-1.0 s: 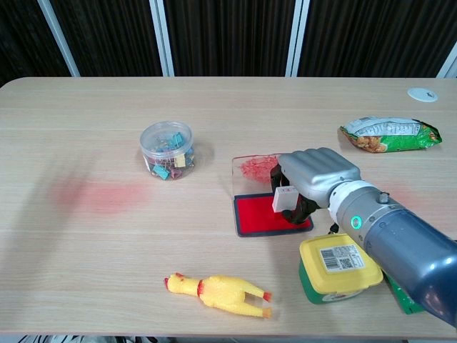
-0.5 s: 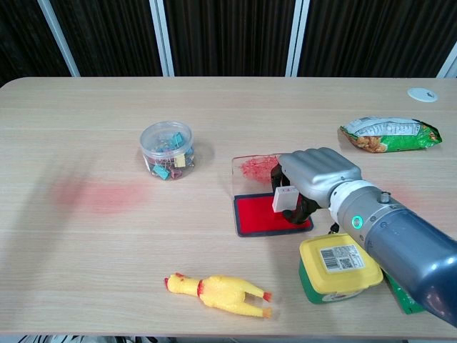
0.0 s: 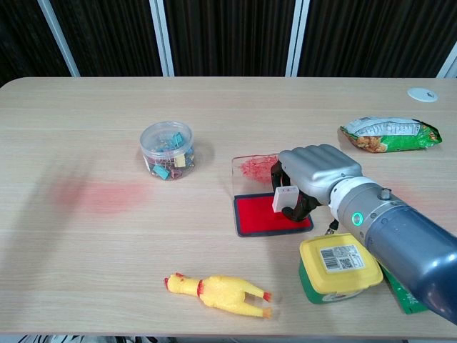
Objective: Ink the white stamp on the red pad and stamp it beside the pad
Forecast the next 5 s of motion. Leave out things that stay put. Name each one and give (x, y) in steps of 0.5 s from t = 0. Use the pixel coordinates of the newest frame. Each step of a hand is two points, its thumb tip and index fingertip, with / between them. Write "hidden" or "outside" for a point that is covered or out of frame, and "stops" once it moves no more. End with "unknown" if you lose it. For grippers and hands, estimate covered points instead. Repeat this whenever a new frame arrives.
white stamp with red base: (284, 202) (285, 203) (282, 202) (275, 195) (269, 197) (269, 203) (268, 203) (265, 199) (267, 202) (268, 203) (269, 189)
robot hand: (285, 211)/(276, 189) (286, 212)/(278, 191) (281, 211)/(276, 188) (274, 204)/(269, 181) (269, 205)/(264, 183) (268, 212)/(264, 189) (267, 212)/(263, 189) (265, 207)/(261, 184) (266, 211)/(262, 188) (266, 213)/(263, 190) (268, 197)/(264, 173)

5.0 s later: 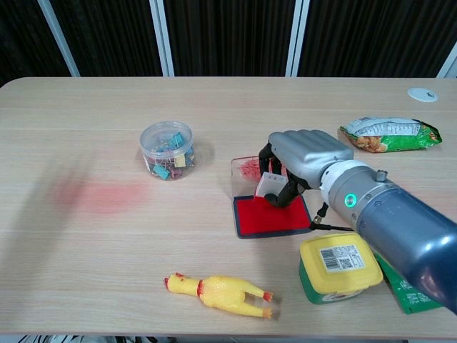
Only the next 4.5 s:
white stamp with red base: (269, 189) (328, 169) (357, 176) (359, 191) (357, 196) (355, 199) (357, 200) (358, 201) (360, 201) (362, 203)
robot hand: (268, 197)/(264, 173) (325, 177)/(322, 154) (356, 183)/(352, 161) (358, 198)/(353, 176) (355, 203)/(350, 181) (355, 205)/(350, 184) (357, 206)/(351, 186) (358, 207)/(352, 187) (360, 208)/(353, 188) (361, 210)/(354, 190)

